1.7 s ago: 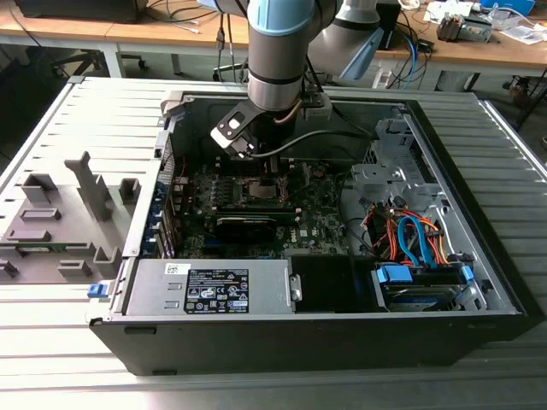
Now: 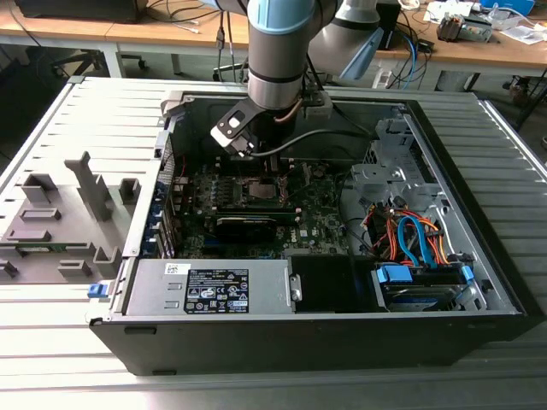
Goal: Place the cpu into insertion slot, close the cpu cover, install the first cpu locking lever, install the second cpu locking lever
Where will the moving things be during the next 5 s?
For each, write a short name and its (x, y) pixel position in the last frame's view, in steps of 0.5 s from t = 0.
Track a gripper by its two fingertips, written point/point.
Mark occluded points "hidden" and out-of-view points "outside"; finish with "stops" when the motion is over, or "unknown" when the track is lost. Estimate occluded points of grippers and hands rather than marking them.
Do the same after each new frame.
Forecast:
gripper: (266, 183)/(266, 183) (266, 183)/(266, 183) (266, 182)/(266, 182) (266, 181)/(266, 181) (267, 180)/(267, 180) (267, 179)/(267, 179) (267, 178)/(267, 178) (267, 172)/(267, 171) stops

